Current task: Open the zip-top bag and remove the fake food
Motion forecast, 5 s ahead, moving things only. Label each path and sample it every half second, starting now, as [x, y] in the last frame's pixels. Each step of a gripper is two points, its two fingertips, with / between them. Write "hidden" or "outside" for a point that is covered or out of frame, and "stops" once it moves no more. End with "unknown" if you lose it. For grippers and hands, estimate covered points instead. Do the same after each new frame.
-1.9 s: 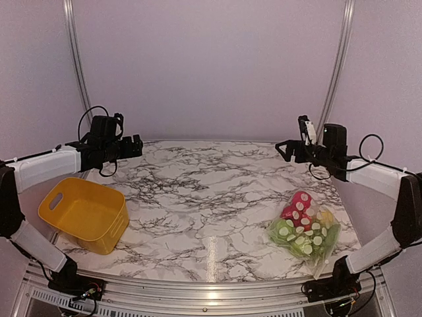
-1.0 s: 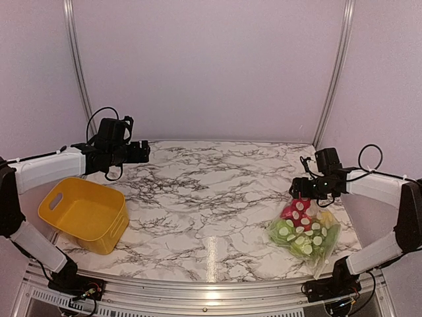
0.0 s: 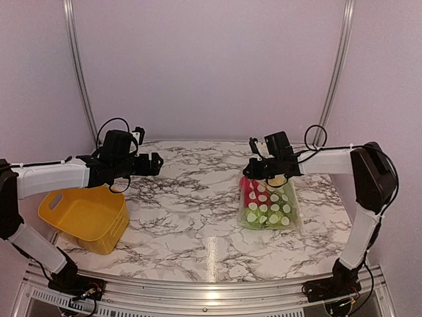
clear polka-dot zip-top bag: [269, 204] [228, 192] [230, 192] [229, 190] [222, 188] [222, 188] [222, 188] [221, 184] [216, 181] [210, 177] [210, 181]
green toy cucumber: [289, 200] [250, 190] [251, 189] [249, 187] [244, 182] [242, 181] [242, 181] [238, 170] [226, 166] [212, 169] [214, 168]
green toy grape bunch: [274, 219] [236, 205] [236, 205] [234, 204] [226, 201] [226, 201] [226, 201] [224, 196] [215, 189] [199, 188] [200, 188]
orange toy carrot with green top: hidden hidden hidden hidden hidden hidden hidden [227, 186] [221, 180] [222, 179] [219, 182]
robot's left gripper: [140, 161]/[163, 162] [160, 173]/[182, 173] [189, 181]/[210, 181] [195, 192]/[201, 191] [191, 195]/[191, 195] [191, 195]/[192, 195] [192, 195]/[192, 195] [179, 190]/[192, 189] [158, 165]/[181, 171] [187, 182]/[205, 205] [194, 178]/[195, 179]
robot's right gripper: [243, 173]/[243, 173] [203, 159]/[209, 161] [236, 151]/[245, 154] [254, 167]/[265, 171] [252, 173]/[262, 177] [249, 176]/[253, 180] [249, 180]/[249, 180] [248, 166]/[248, 166] [236, 158]/[236, 158] [220, 152]/[220, 152] [218, 151]/[218, 151]

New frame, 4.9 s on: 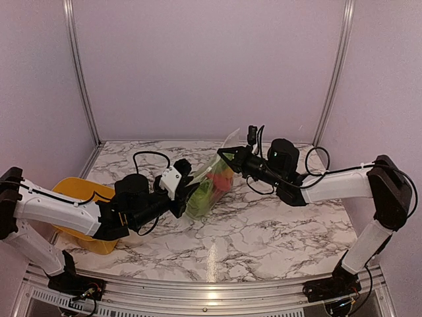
clear polka-dot zip-top bag: [211, 180] [208, 182] [207, 188] [205, 192] [203, 191] [206, 189] [208, 191] [208, 193] [207, 193] [205, 191] [200, 189]
green toy cucumber: [214, 168] [214, 168] [217, 173] [217, 178] [215, 178] [219, 179] [223, 181] [223, 182] [222, 184] [219, 184] [212, 185]
green toy grape bunch: [201, 189] [197, 186] [191, 190] [188, 191] [187, 189] [190, 187] [190, 189] [191, 190] [190, 190] [186, 188] [182, 186]
orange toy carrot with green top: [220, 181] [217, 185] [213, 192] [211, 196] [208, 196] [210, 196] [211, 197] [212, 197] [211, 198] [207, 198] [199, 198]
robot's left gripper: [193, 179]/[198, 184] [182, 173]/[183, 173] [176, 173]/[176, 174] [175, 177]/[175, 178] [172, 171]/[173, 172] [174, 168]/[175, 168] [180, 174]/[181, 174] [178, 172]/[178, 173] [176, 171]/[176, 172] [169, 167]/[169, 168] [163, 160]/[163, 161]
robot's right gripper: [218, 151]/[218, 151] [216, 149]/[221, 154] [227, 142]/[242, 133] [211, 157]/[218, 139] [211, 165]/[213, 159] [216, 164]/[216, 163] [207, 170]/[210, 158] [192, 170]/[193, 162] [193, 168]/[193, 166] [205, 171]/[205, 169] [226, 173]/[227, 172]

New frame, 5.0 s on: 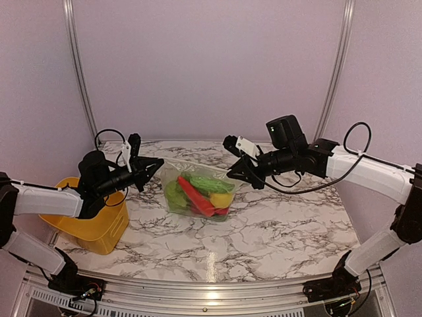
clear polka-dot zip-top bag: [200, 189] [199, 188] [202, 190] [203, 190] [202, 188] [217, 177] [232, 171] [228, 176] [223, 180] [223, 185] [220, 191]
green toy cucumber: [211, 185] [209, 187] [212, 193] [212, 195] [211, 190] [225, 181] [235, 178] [225, 183] [217, 187] [212, 193] [209, 199]
green toy grape bunch: [181, 186] [180, 185] [182, 188] [183, 189] [182, 186] [202, 174] [222, 166] [219, 169] [214, 172] [210, 177] [205, 184]
orange toy carrot with green top: [198, 198] [196, 198] [196, 202] [196, 204] [196, 201] [214, 191] [227, 186] [221, 188] [218, 190] [216, 194] [215, 198]
robot's left gripper: [162, 160]/[162, 160] [161, 158]/[161, 159] [167, 167]/[168, 167] [170, 172]/[170, 172] [170, 164]/[170, 164] [165, 146]/[174, 152] [158, 145]/[174, 142] [184, 177]/[199, 172] [189, 181]/[192, 179] [178, 185]/[188, 180] [187, 183]/[195, 179]
robot's right gripper: [229, 175]/[230, 173] [240, 178]/[241, 175] [225, 160]/[229, 149] [206, 168]/[209, 161] [205, 163]/[205, 163] [221, 144]/[221, 144] [240, 136]/[240, 136] [226, 146]/[226, 146] [222, 150]/[222, 150] [219, 158]/[219, 158] [207, 170]/[207, 170]

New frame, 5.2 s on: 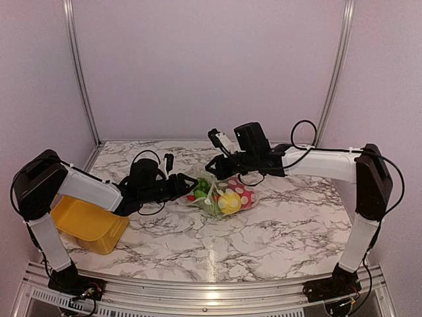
green toy cucumber: [208, 201] [210, 202] [209, 201] [201, 190] [173, 168] [115, 170] [90, 205] [90, 204] [98, 196] stops
yellow plastic bin: [86, 215] [86, 215] [86, 215] [86, 215] [86, 215] [86, 215] [86, 215] [86, 215] [89, 207] stops
robot's left gripper: [189, 187]/[197, 182] [197, 197]/[206, 190] [201, 197]/[207, 192] [193, 186]/[199, 182] [163, 154]/[171, 152] [97, 159]/[105, 154] [73, 205]/[80, 198] [78, 201]/[84, 195] [91, 190]/[97, 185] [83, 190]/[97, 181] [110, 164]/[124, 156]
robot's right gripper: [206, 169]/[206, 169] [205, 168]/[205, 168] [204, 169]/[204, 169] [214, 171]/[214, 171] stops

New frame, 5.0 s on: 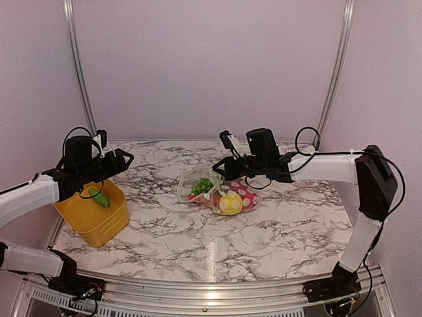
green toy grape bunch: [204, 187] [205, 188] [206, 190] [206, 190] [207, 190] [210, 188] [207, 186] [207, 177] [202, 174] [166, 157] [90, 159]
robot's left gripper: [118, 164]/[132, 157] [178, 179]/[190, 178] [196, 183]/[207, 182] [192, 183]/[203, 183] [197, 182]/[211, 182] [196, 187]/[214, 187] [200, 190]/[206, 190] [198, 171]/[201, 172] [187, 171]/[190, 172] [158, 146]/[160, 145] [81, 163]/[83, 160]
robot's right gripper: [214, 168]/[214, 168] [214, 169]/[214, 169] [214, 169]/[214, 169] [213, 171]/[213, 171] [213, 171]/[213, 171] [213, 171]/[213, 171] [214, 171]/[214, 171] [216, 172]/[216, 172] [223, 165]/[223, 165] stops

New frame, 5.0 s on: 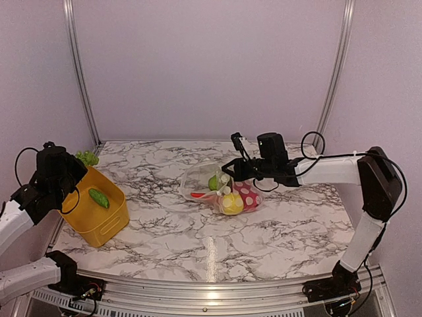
green toy grape bunch: [84, 159] [85, 177] [86, 195] [86, 202] stops
orange toy carrot with green top: [218, 197] [218, 197] [218, 197] [218, 197] [218, 198] [218, 199] [220, 200] [219, 200] [213, 195] [193, 180] [171, 166]
robot's left gripper: [78, 165]/[81, 162] [72, 191]/[74, 188] [76, 198]/[88, 186] [85, 176]/[102, 164] [160, 171]/[171, 167] [192, 190]/[200, 187] [190, 201]/[201, 195] [193, 195]/[200, 189] [191, 185]/[193, 183] [174, 164]/[176, 163] [126, 142]/[128, 141]
robot's right gripper: [223, 169]/[223, 169] [223, 170]/[223, 170] [223, 170]/[223, 170] [221, 170]/[221, 170] [219, 171]/[219, 171] [216, 181]/[216, 181] [214, 188]/[214, 188] [214, 189]/[214, 189] [215, 188]/[215, 188] [219, 184]/[219, 184] [222, 182]/[222, 182]

